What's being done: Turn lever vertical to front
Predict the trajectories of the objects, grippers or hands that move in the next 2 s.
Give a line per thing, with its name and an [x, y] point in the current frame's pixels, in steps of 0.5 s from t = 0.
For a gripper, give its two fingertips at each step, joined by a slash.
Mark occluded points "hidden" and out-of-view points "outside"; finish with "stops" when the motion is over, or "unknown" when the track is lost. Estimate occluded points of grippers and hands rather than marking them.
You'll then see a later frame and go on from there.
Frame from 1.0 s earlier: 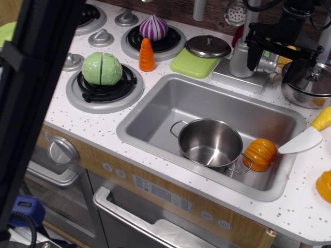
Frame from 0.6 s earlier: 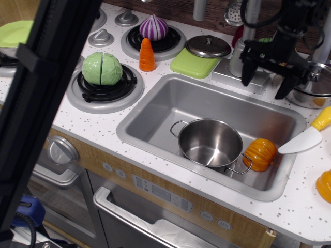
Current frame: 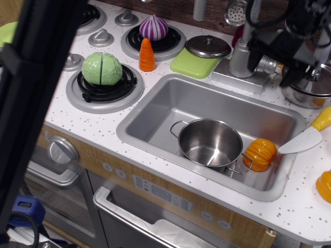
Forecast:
black robot gripper: [251, 71]/[283, 85] [256, 58]/[289, 72] [260, 45]/[293, 61] [259, 36]/[288, 49] [269, 41]/[285, 47]

